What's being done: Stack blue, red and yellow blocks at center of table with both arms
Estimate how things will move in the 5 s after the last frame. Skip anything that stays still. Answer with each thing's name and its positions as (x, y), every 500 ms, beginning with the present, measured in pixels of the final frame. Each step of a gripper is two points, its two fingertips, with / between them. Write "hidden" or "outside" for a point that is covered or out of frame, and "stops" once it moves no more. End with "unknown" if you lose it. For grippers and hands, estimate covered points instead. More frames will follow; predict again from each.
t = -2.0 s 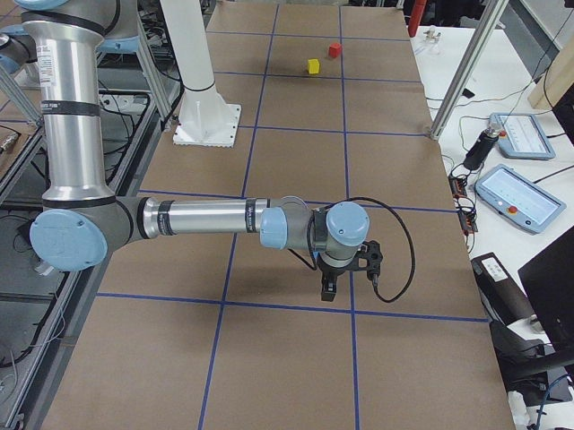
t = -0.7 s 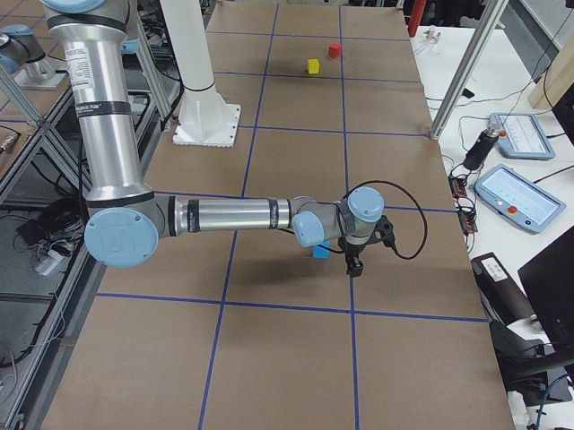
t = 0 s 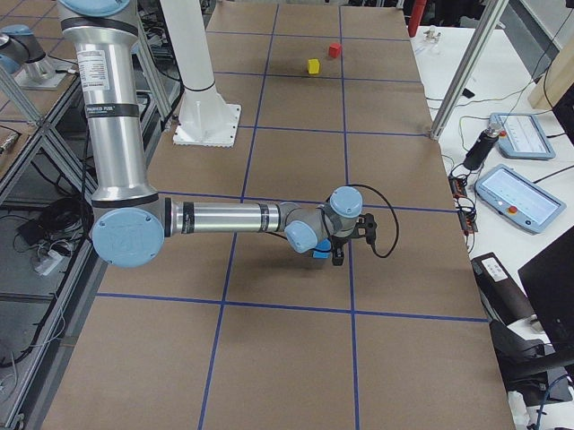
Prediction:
blue block: (320, 251) (320, 251) (320, 252) (321, 251) (322, 248) (325, 227) (328, 183) (332, 140) (332, 121) (330, 124) (327, 127)
robot's right gripper: (333, 235)/(335, 260) (320, 242)/(322, 265) (316, 238)/(318, 262) (315, 240)/(316, 253) (316, 240)/(317, 252) (327, 208)/(328, 221) (338, 141)/(340, 150) (335, 112)/(336, 119) (329, 114)/(330, 121) (326, 117)/(327, 125) (329, 111)/(329, 124)

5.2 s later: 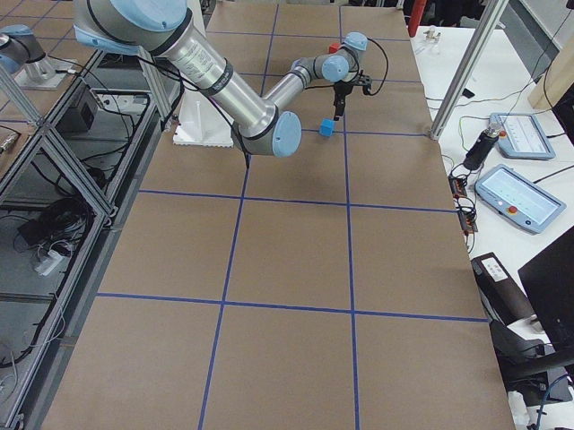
robot's left gripper: outside/(331, 2) (330, 13)/(331, 21) (332, 25)/(331, 33) (334, 40)/(327, 48) (334, 41)/(326, 48) (336, 38)/(328, 45) (339, 40)/(331, 47) (338, 41)/(331, 48) stops
robot's right gripper: (334, 107)/(335, 120) (347, 114)/(348, 130) (353, 125)/(354, 141) (358, 136)/(361, 152) (359, 138)/(362, 154) (359, 138)/(362, 154) (359, 138)/(362, 155) (358, 143)/(361, 160) (358, 146)/(361, 163) stops

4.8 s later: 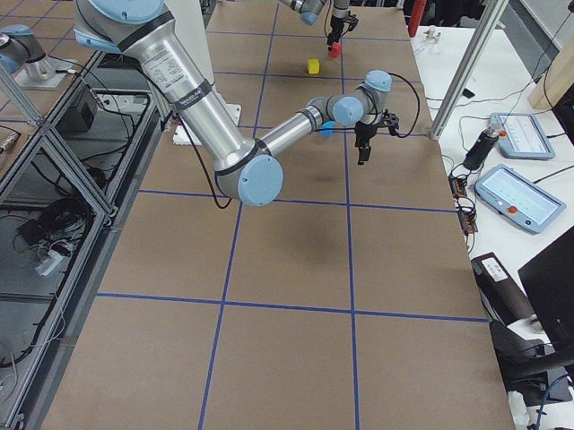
red block: (335, 50) (335, 50) (335, 50) (335, 51) (336, 52) (344, 56) (338, 78) (333, 97) (332, 107) (331, 114) (330, 116)
robot's left gripper: (336, 43)/(329, 50) (334, 45)/(327, 53) (332, 47)/(326, 54) (332, 50)/(327, 55) (334, 49)/(330, 53) (341, 52)/(339, 58) (330, 83)/(329, 90) (327, 100)/(324, 107) (329, 108)/(324, 114) (328, 113)/(323, 119) (327, 114)/(322, 120)
robot's right gripper: (357, 147)/(360, 164) (357, 149)/(360, 165) (357, 149)/(360, 165) (357, 148)/(360, 165) (357, 148)/(360, 164) (362, 155)/(364, 172) (368, 179)/(372, 199) (369, 186)/(372, 206) stops

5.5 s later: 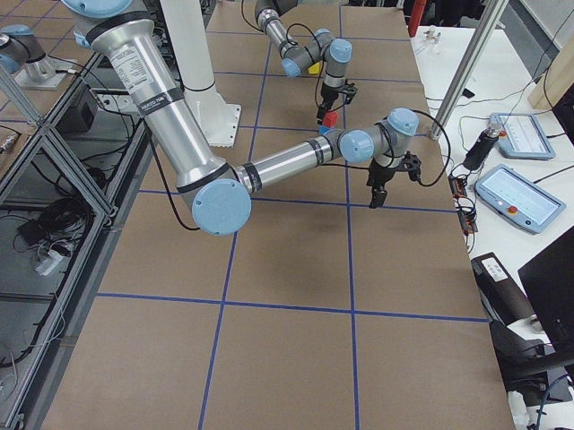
robot's left gripper: (327, 114)/(320, 124) (331, 109)/(324, 119) (333, 78)/(328, 89) (318, 52)/(315, 63) (312, 50)/(316, 61) (314, 56)/(317, 66) (313, 56)/(315, 67) (314, 58)/(316, 69) (314, 62)/(316, 72) stops

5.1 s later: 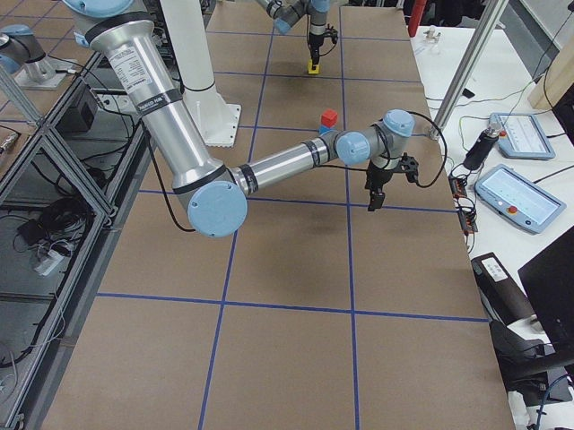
yellow block: (313, 66) (320, 69) (328, 74) (339, 89) (334, 101) (332, 105) (331, 106) stops
robot's left gripper: (312, 64)/(313, 70) (316, 60)/(317, 66) (333, 73)/(333, 80) (344, 87)/(340, 95) (336, 98)/(330, 105) (333, 103)/(327, 110) stops

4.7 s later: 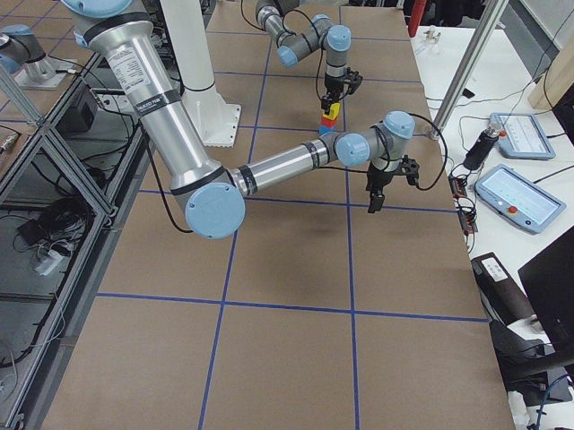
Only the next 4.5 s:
robot's left gripper: (335, 105)/(327, 114) (336, 102)/(326, 114) (335, 89)/(326, 101) (340, 54)/(334, 65) (345, 22)/(343, 32) outside/(338, 7) outside/(334, 4) outside/(336, 1) outside outside
robot's right gripper: (368, 191)/(371, 211) (369, 190)/(371, 211) (370, 189)/(373, 210) (369, 192)/(372, 213) (366, 208)/(369, 230) (358, 232)/(361, 257) (354, 246)/(354, 274) (347, 252)/(345, 280) (344, 256)/(341, 284) (342, 262)/(338, 292)

